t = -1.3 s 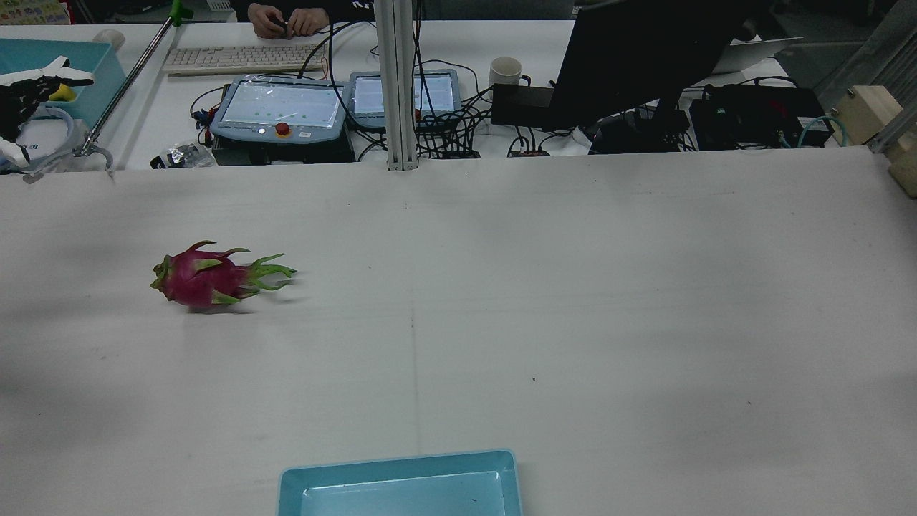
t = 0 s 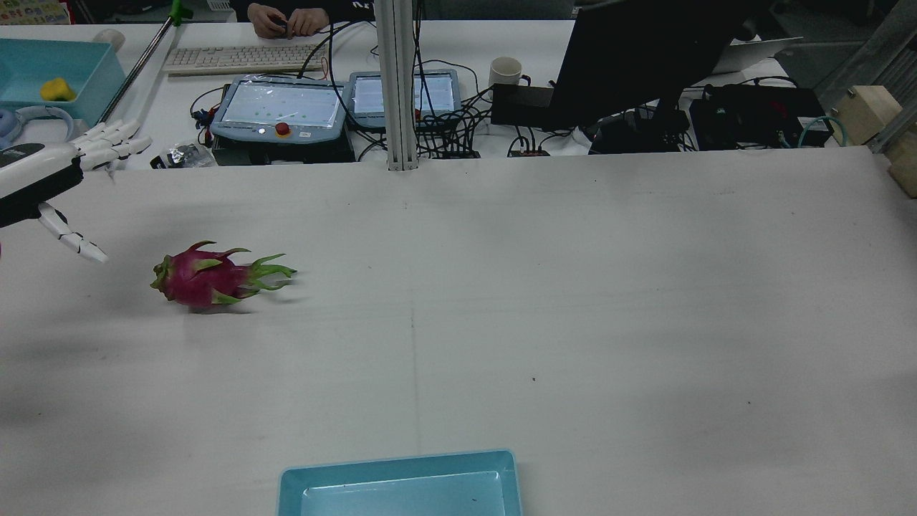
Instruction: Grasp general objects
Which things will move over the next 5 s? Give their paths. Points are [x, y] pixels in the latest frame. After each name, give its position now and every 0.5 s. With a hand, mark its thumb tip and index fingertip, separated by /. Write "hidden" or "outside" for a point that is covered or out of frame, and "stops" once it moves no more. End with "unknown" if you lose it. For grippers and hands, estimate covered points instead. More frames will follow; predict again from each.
pink dragon fruit: [213, 277] [213, 277] [213, 277] [213, 277] [213, 277] [213, 277] [213, 276] [211, 276] [210, 276] [229, 265] [267, 272]
white five-fingered robot hand: [106, 259]/[149, 142] [135, 300]/[189, 188] [163, 325]/[220, 220] [185, 329]/[236, 230] [189, 325]/[239, 230] [186, 323]/[237, 230] [184, 324]/[225, 237] [181, 320]/[210, 245] [178, 310]/[206, 242] [193, 303]/[226, 232] [221, 312]/[269, 237]

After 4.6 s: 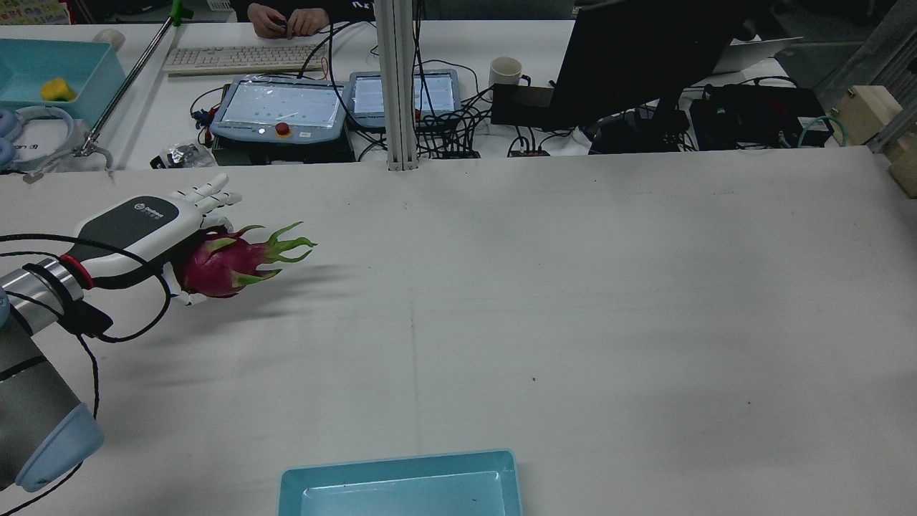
pink dragon fruit: [234, 262] [277, 275] [331, 346] [368, 417] [371, 464] [387, 508] [394, 515] hidden hidden hidden hidden
white five-fingered robot hand: [198, 301]/[231, 229] [228, 315]/[281, 239] [271, 378]/[340, 305] [303, 446]/[383, 368] [303, 486]/[395, 421] [319, 515]/[415, 481] [332, 515]/[433, 489] [339, 515]/[470, 470] [328, 491]/[451, 412] [300, 372]/[391, 255] [268, 240]/[341, 128]

